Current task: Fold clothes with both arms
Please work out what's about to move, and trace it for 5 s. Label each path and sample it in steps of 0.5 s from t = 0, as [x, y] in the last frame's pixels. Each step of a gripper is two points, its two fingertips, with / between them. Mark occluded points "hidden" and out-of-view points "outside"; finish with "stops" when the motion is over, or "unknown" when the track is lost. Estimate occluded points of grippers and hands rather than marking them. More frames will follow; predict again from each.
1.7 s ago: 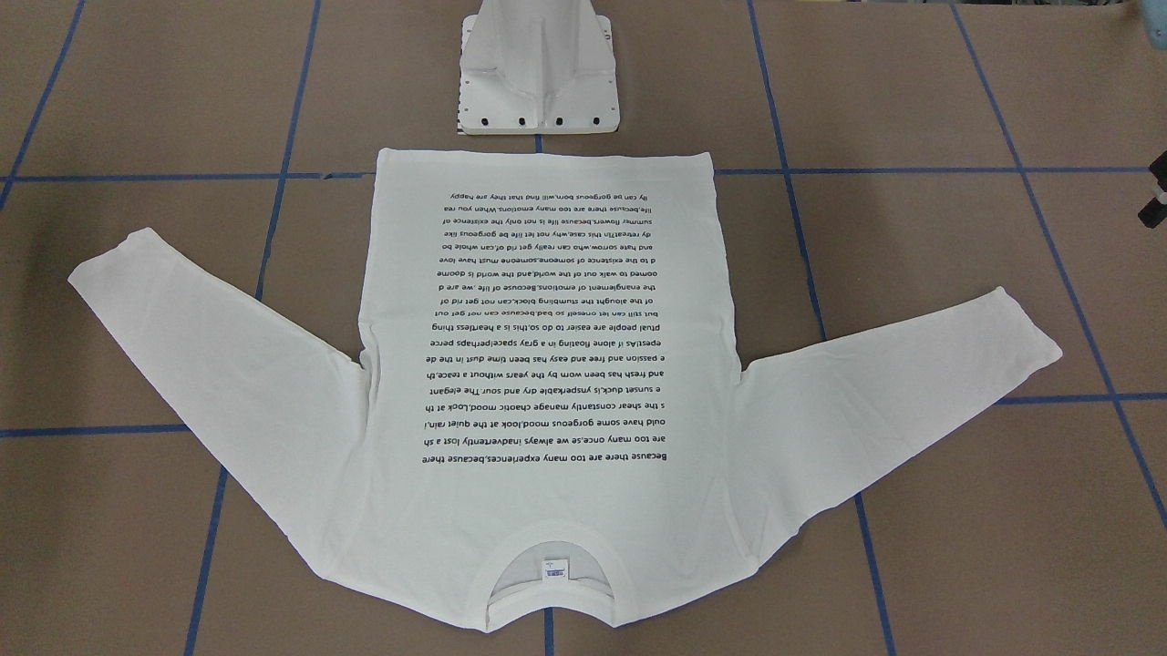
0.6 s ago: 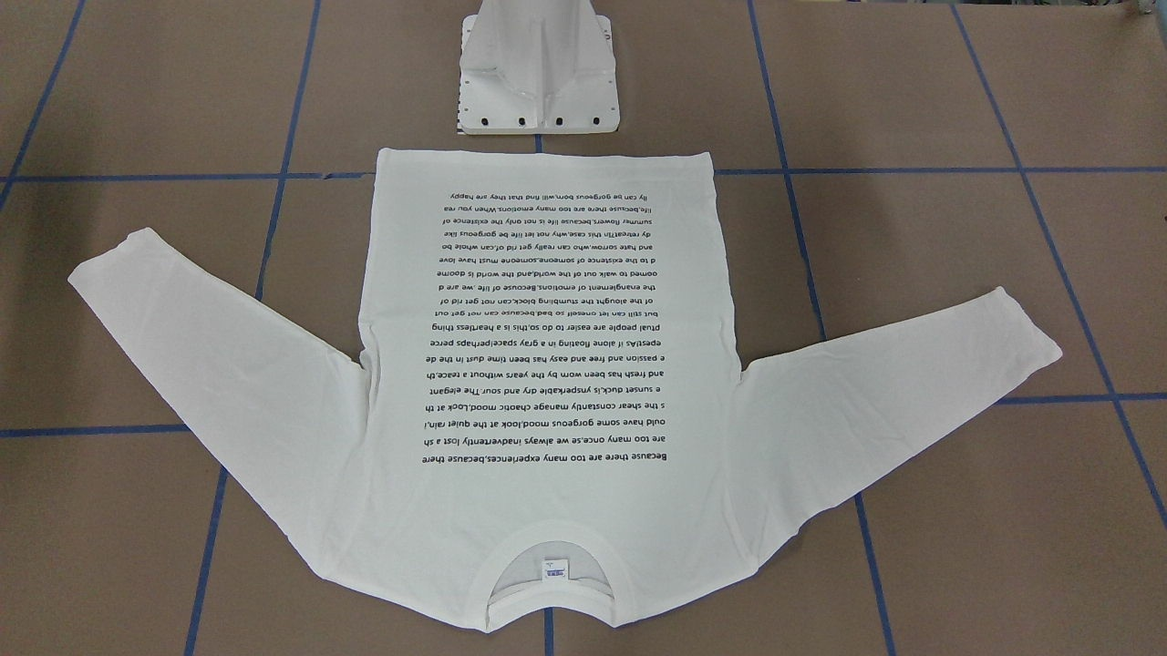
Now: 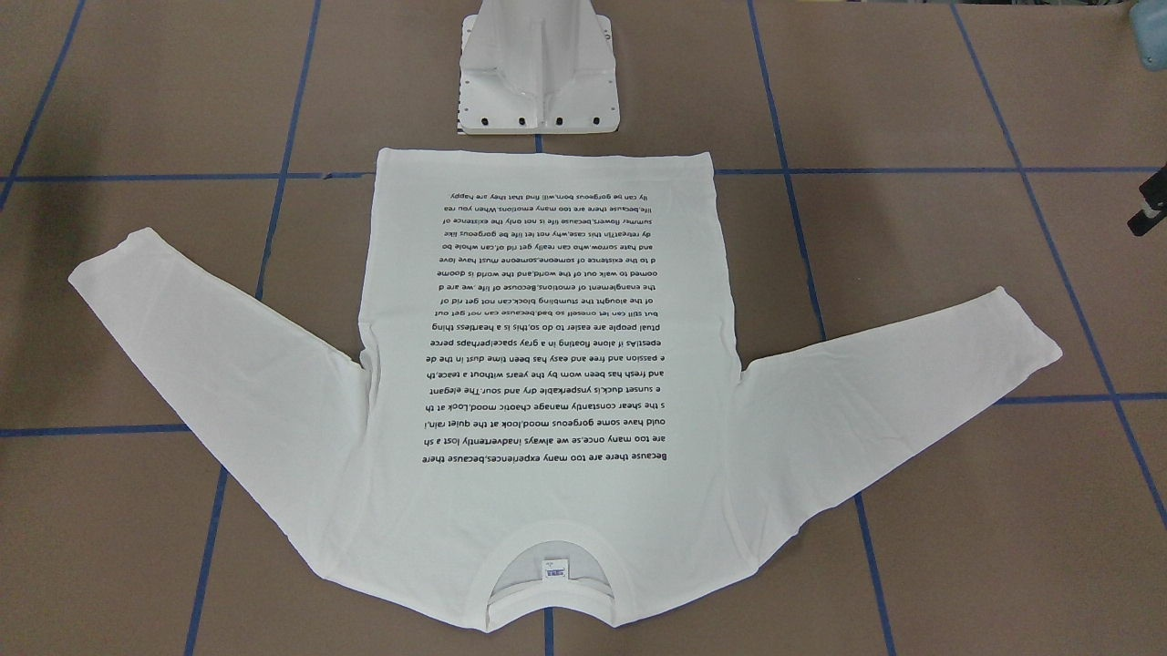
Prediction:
white long-sleeve printed shirt: [551, 392] [551, 392] [551, 392] [551, 392] [551, 392] [551, 392] [551, 392] [555, 393] [563, 394] [574, 396] [582, 397]
robot's right gripper: outside [48, 270]/outside [95, 276]/[49, 264] [101, 282]/[60, 266] [102, 281]/[63, 265] [95, 276]/[80, 269] [97, 264]/[96, 263] [138, 269]/[138, 268] [295, 306]/[294, 305] [521, 411]/[520, 410] [679, 413]/[678, 412]

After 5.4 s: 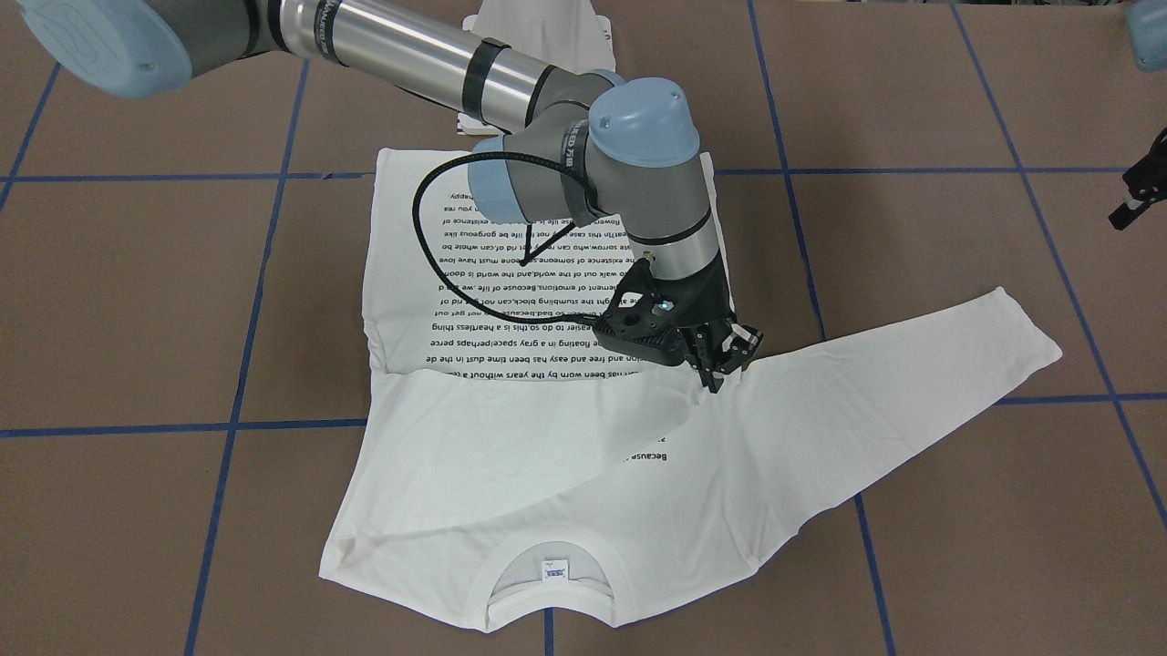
robot's left gripper: outside/[1118, 225] outside/[1111, 226] [1136, 263]/[1072, 246] [1130, 300]/[1073, 291] [1106, 330]/[1055, 325] [1079, 351]/[1032, 344] [1069, 348]/[1028, 342] [1067, 346]/[1032, 342] [1055, 345]/[1039, 344] [1003, 336]/[1002, 336] [865, 298]/[864, 298]
robot's right gripper: [716, 386]/[715, 386] [739, 375]/[736, 374] [784, 363]/[723, 351] [726, 361]/[659, 345] [629, 356]/[567, 337] [606, 358]/[546, 338] [603, 360]/[544, 340] [603, 360]/[544, 340] [602, 360]/[543, 341] [566, 360]/[508, 340] [404, 368]/[347, 351]

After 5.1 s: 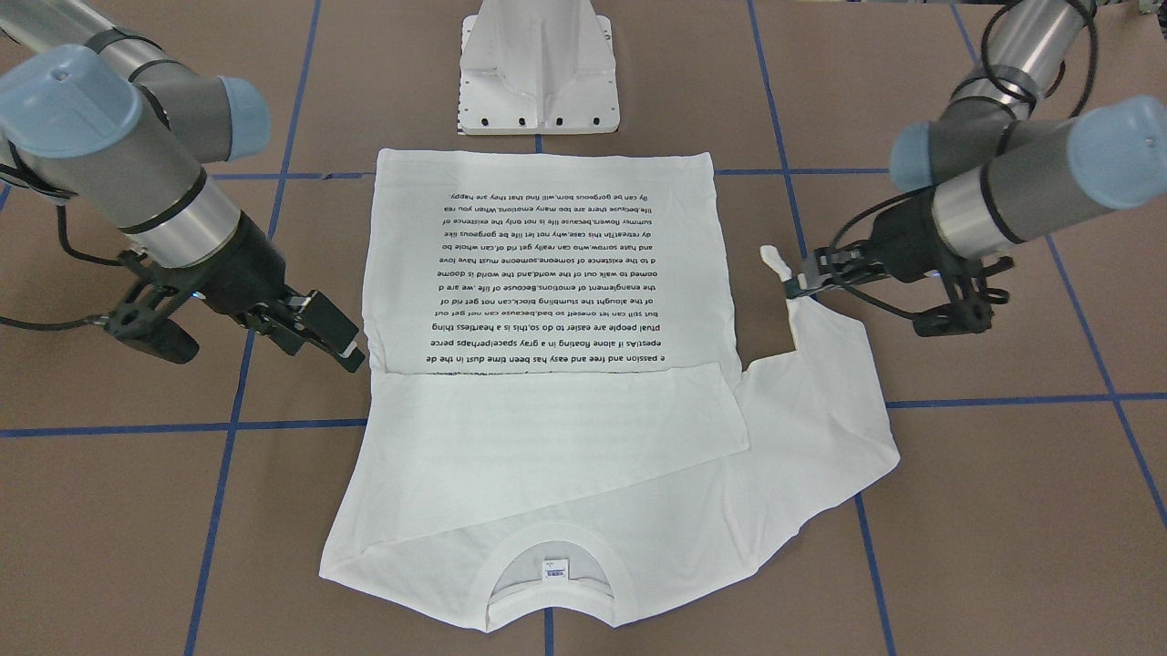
white long-sleeve printed shirt: [573, 397] [563, 396] [553, 395] [544, 394] stops
robot's left gripper: [792, 292]/[791, 292] [580, 310]/[579, 310] [442, 347]/[441, 347] [393, 346]/[393, 345] [376, 356]/[375, 356] [360, 348]/[359, 348] [357, 358]/[343, 356] [378, 356]/[323, 347] [505, 332]/[457, 325] [653, 302]/[598, 289] [694, 287]/[641, 274]
robot's right gripper: [361, 366]/[304, 350] [249, 345]/[193, 332] [191, 313]/[134, 305] [178, 302]/[122, 295] [177, 300]/[121, 292] [176, 302]/[120, 294] [174, 304]/[118, 296] [204, 293]/[150, 283] [321, 241]/[276, 225] [394, 179]/[353, 163] [408, 147]/[372, 129]

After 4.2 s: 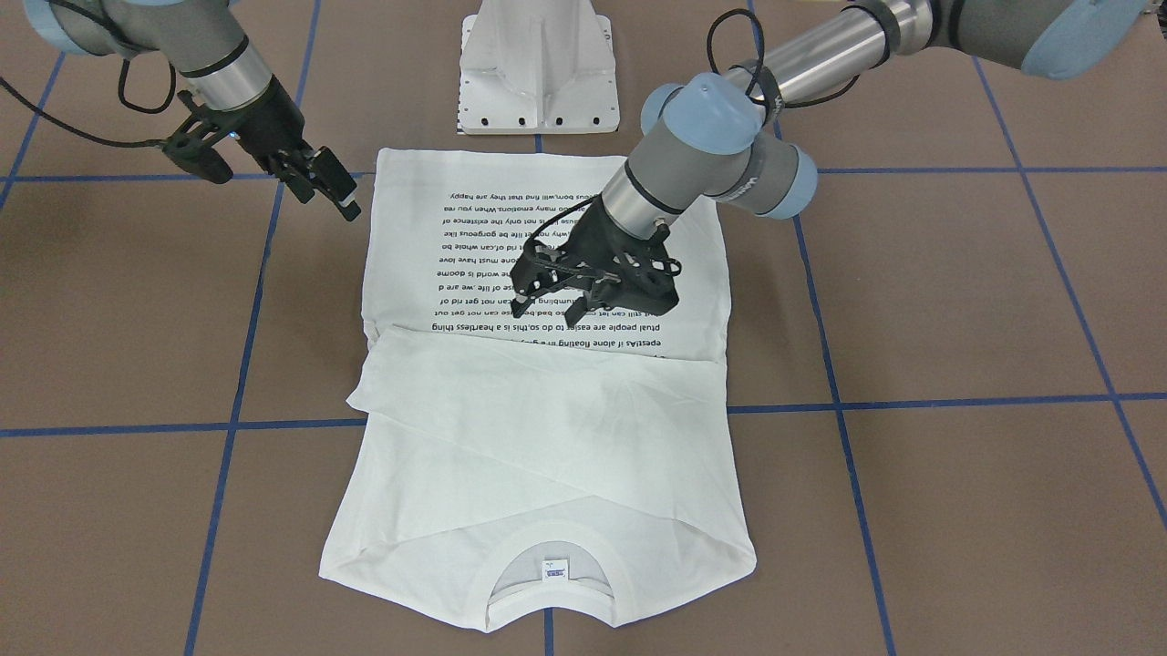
robot's left gripper: [560, 324]/[513, 315] [677, 292]/[622, 279] [694, 285]/[642, 274] [694, 283]/[643, 274] [694, 282]/[642, 273] [695, 284]/[643, 275] [696, 285]/[645, 276] [697, 274]/[647, 266] [724, 216]/[679, 218] [717, 159]/[677, 172] [721, 153]/[689, 164]
robot's right gripper: [354, 218]/[311, 201] [404, 163]/[364, 145] [406, 148]/[372, 129] [404, 152]/[371, 134] [402, 154]/[371, 136] [399, 155]/[373, 141] [387, 155]/[384, 153] [390, 158]/[389, 158] stops

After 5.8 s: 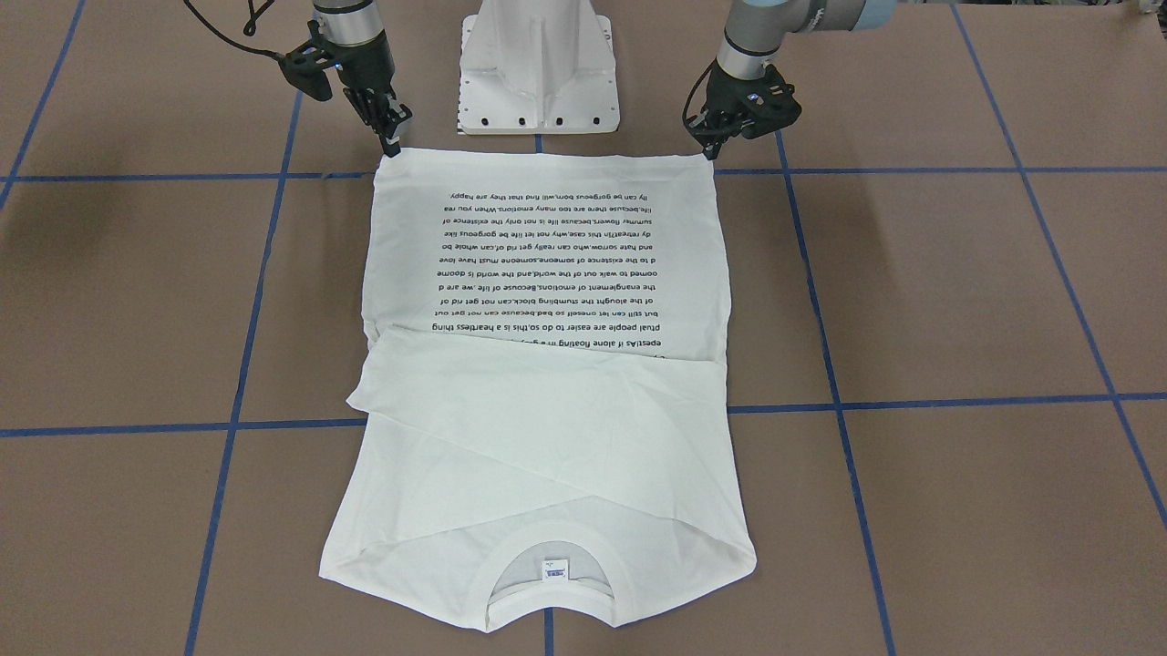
white long-sleeve printed shirt: [543, 394] [543, 388] [544, 376] [545, 350] [546, 354] [548, 378] [550, 405] [552, 433] stops
robot's left gripper: [709, 156]/[708, 156] [701, 143]/[701, 143] [698, 100]/[697, 100] [688, 58]/[688, 58] [694, 106]/[694, 106] [742, 262]/[742, 262] [788, 403]/[787, 403] [786, 489]/[786, 489] [786, 506]/[786, 506] [789, 500]/[788, 500] [807, 489]/[802, 490]
robot's right gripper: [394, 155]/[393, 155] [391, 152]/[391, 152] [373, 119]/[373, 119] [357, 86]/[357, 86] [363, 148]/[363, 148] [339, 280]/[338, 280] [334, 425]/[334, 424] [336, 515]/[335, 515] [335, 526]/[334, 525] [337, 530]/[337, 530] [354, 547]/[336, 533]

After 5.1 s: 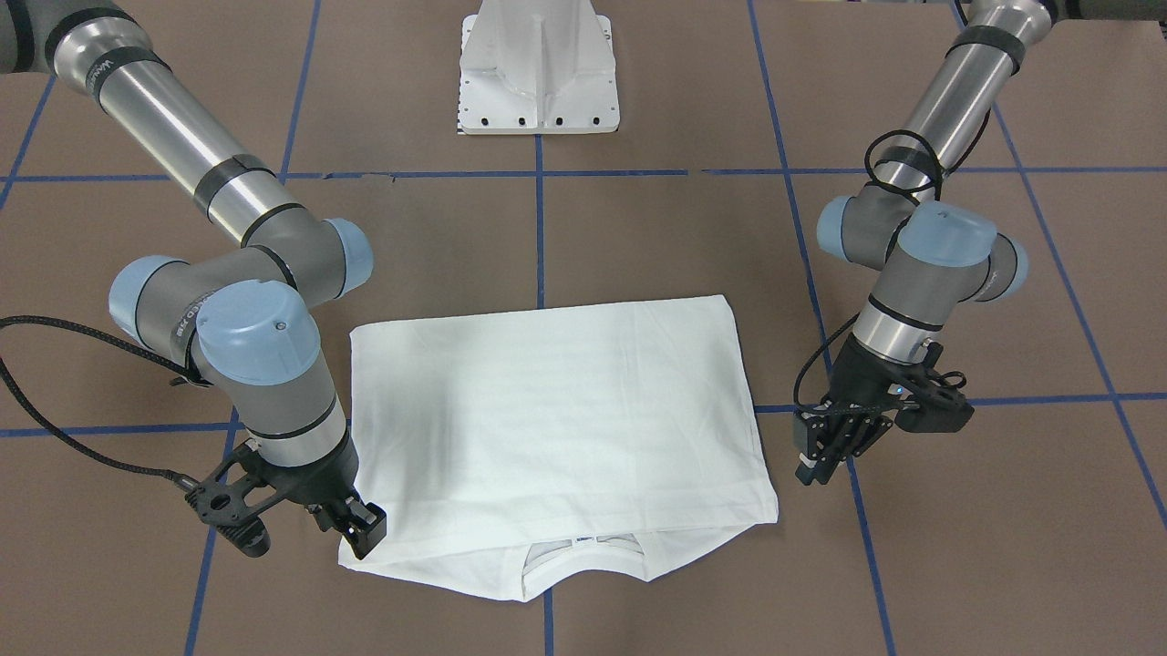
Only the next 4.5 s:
white long-sleeve printed shirt: [554, 441] [554, 441] [554, 441] [554, 441] [554, 441] [552, 439] [536, 418] [490, 333] [444, 248] [429, 219]
robot's left gripper: [813, 483]/[803, 483] [819, 469]/[795, 468] [813, 459]/[782, 457] [810, 455]/[778, 452] [808, 454]/[777, 451] [807, 454]/[776, 451] [799, 448]/[767, 444] [748, 387]/[718, 376] [704, 286]/[675, 273] [664, 252]/[635, 243]
robot's right gripper: [363, 549]/[336, 528] [376, 480]/[334, 446] [372, 399]/[335, 369] [380, 371]/[345, 342] [370, 360]/[339, 331] [367, 348]/[358, 338] [354, 295]/[353, 294] [351, 137]/[350, 137] [377, 12]/[375, 10] [383, 61]/[344, 30]

